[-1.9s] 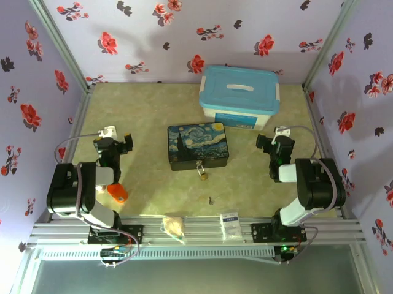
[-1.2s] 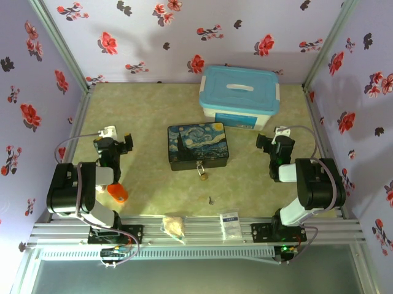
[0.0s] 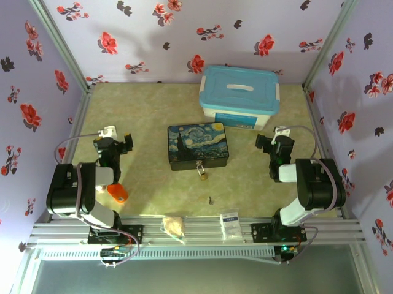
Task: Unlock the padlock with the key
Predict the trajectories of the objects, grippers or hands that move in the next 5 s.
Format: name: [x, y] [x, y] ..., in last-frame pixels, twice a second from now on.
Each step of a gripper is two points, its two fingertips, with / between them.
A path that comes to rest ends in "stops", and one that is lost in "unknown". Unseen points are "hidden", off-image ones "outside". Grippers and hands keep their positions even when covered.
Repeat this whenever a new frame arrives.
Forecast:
small metal key: [211, 201] [211, 201] [211, 201] [211, 201] hidden hidden hidden [210, 190] [207, 188] [203, 180] [198, 167]
robot's left gripper: [104, 138]/[126, 134] [101, 132]/[122, 125] [138, 134]/[155, 131] [171, 161]/[187, 163] [175, 169]/[191, 170] [173, 170]/[190, 171] [180, 170]/[195, 171] [197, 177]/[207, 180] [206, 180]/[208, 181] [202, 169]/[202, 169] [196, 157]/[196, 157]
robot's right gripper: [263, 135]/[284, 138] [269, 125]/[290, 132] [238, 146]/[255, 149] [212, 188]/[225, 184] [206, 202]/[215, 197] [211, 202]/[214, 201] [216, 196]/[216, 196] [212, 191]/[212, 191] [209, 187]/[209, 187] [206, 174]/[222, 167] [199, 161]/[207, 154]

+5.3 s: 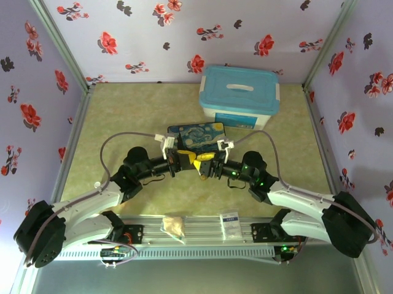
small metal key: [195, 159] [196, 158] [196, 158] [197, 159] [206, 161] [221, 164] [227, 167] [225, 175] [217, 179] [210, 183] [207, 182]
robot's left gripper: [196, 155]/[196, 155] [196, 154]/[196, 154] [197, 153]/[197, 153] [194, 152]/[196, 153] [183, 158]/[192, 160] [191, 176]/[202, 177] [195, 174]/[206, 175] [203, 173]/[206, 173] [202, 173]/[204, 173] [201, 172]/[203, 172] [200, 171]/[202, 171]
robot's right gripper: [195, 161]/[199, 157] [196, 161]/[198, 159] [196, 162]/[197, 160] [196, 161]/[196, 161] [212, 166]/[212, 166] [224, 168]/[224, 168] [230, 171]/[230, 171] [227, 177]/[227, 177] [220, 185]/[220, 185] [211, 187]/[211, 187] [206, 184]/[206, 184]

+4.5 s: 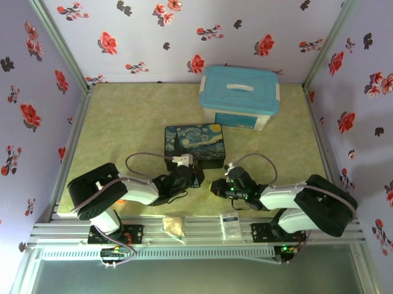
small metal key: [210, 183] [207, 182] [205, 180] [204, 178] [203, 176] [204, 173] [207, 174] [209, 177] [208, 176] [207, 174] [207, 172]
brass padlock: [198, 171] [197, 170] [197, 168] [196, 167] [196, 165] [198, 163] stops
robot's left gripper: [201, 172]/[203, 172] [200, 171]/[202, 171] [200, 169]/[202, 169] [197, 167]/[198, 167] [197, 166]/[198, 165] [200, 163]/[201, 163] [204, 164]/[205, 163] stops
robot's right gripper: [211, 187]/[211, 187] [206, 184]/[206, 184] [207, 181]/[207, 181] [202, 179]/[202, 179] [202, 178]/[202, 178] [203, 177]/[203, 177] [207, 176]/[207, 176] [210, 181]/[210, 181] [209, 178]/[209, 178] stops

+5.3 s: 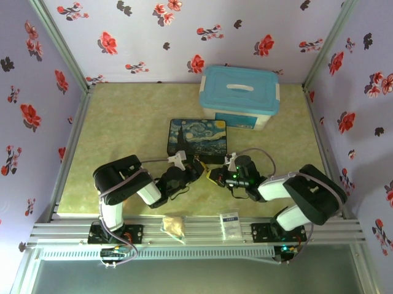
small metal key: [207, 171] [207, 168] [208, 170] [207, 176] [205, 178] [205, 177] [206, 177] [205, 179] [203, 181] [200, 183] hidden
brass padlock: [201, 164] [201, 162] [202, 165] [201, 169] [201, 170] [201, 169] [201, 169] [200, 170] [198, 172] [197, 173] hidden
robot's left gripper: [204, 165]/[205, 165] [204, 163]/[205, 162] [205, 170]/[206, 170] [205, 171]/[206, 171] [205, 171]/[206, 171] [205, 171]/[205, 171] [205, 172]/[206, 171] [203, 173]/[204, 173] [199, 173]/[201, 172] [195, 174]/[198, 173] [196, 174]/[200, 174]
robot's right gripper: [208, 174]/[208, 174] [209, 171]/[209, 171] [210, 167]/[216, 169] [209, 180]/[215, 177] [207, 183]/[212, 179] [208, 179]/[208, 178] [207, 180]/[207, 180] [206, 178]/[211, 175] [210, 172]/[216, 170] [218, 169]/[224, 167] [219, 169]/[225, 167]

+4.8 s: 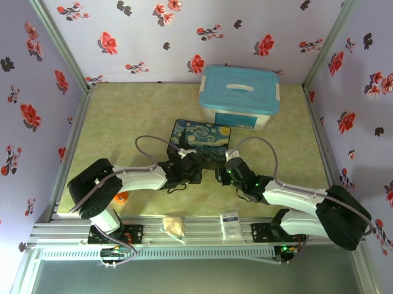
Starry Night tin box: [199, 145] [200, 145] [202, 146] [199, 149] [201, 150] [195, 149] [189, 148] stops
robot's left gripper: [195, 174]/[199, 174] [196, 174]/[201, 175] [197, 177]/[201, 178] [191, 180]/[197, 182] [194, 181]/[199, 183] [190, 180]/[193, 182] [183, 176]/[187, 179] [186, 178]/[192, 182] [183, 169]/[195, 173] [164, 166]/[177, 167] [165, 166]/[178, 167]
robot's right gripper: [218, 169]/[225, 167] [219, 169]/[225, 168] [219, 169]/[226, 168] [222, 169]/[229, 168] [224, 169]/[231, 168] [227, 168]/[234, 168] [229, 169]/[236, 169] [229, 170]/[236, 170] [219, 169]/[229, 169] [193, 177]/[203, 176] [188, 178]/[197, 177]

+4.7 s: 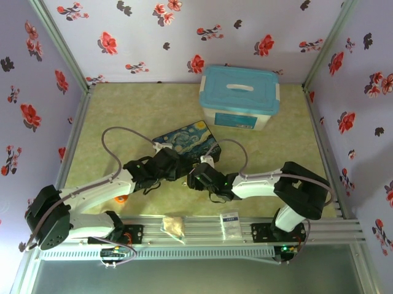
small metal key: [185, 184] [185, 183] [186, 182] [188, 179] [193, 173] [199, 167] [202, 173] [219, 185] [235, 189] stops
brass padlock: [191, 177] [191, 176] [192, 175] [194, 172] [199, 167] [206, 162] [209, 165] [223, 177] [236, 181] stops
Starry Night tin box: [187, 149] [188, 148] [188, 148] [189, 147] [189, 146] [189, 146] [190, 144] [190, 137] [185, 134] stops
robot's left gripper: [164, 166]/[177, 167] [165, 165]/[178, 166] [165, 164]/[178, 165] [164, 164]/[176, 164] [165, 162]/[177, 162] [165, 162]/[177, 161] [160, 155]/[172, 154] [156, 141]/[168, 140] [153, 137]/[165, 136] [150, 133]/[162, 132] [115, 140]/[137, 135]
robot's right gripper: [191, 178]/[200, 177] [188, 178]/[195, 177] [189, 177]/[192, 177] [193, 176]/[194, 176] [195, 171]/[196, 171] [204, 163]/[204, 164] [210, 167]/[210, 167] [222, 179]/[223, 180] [236, 180]/[243, 183] [237, 174]/[245, 176] [251, 146]/[274, 150]

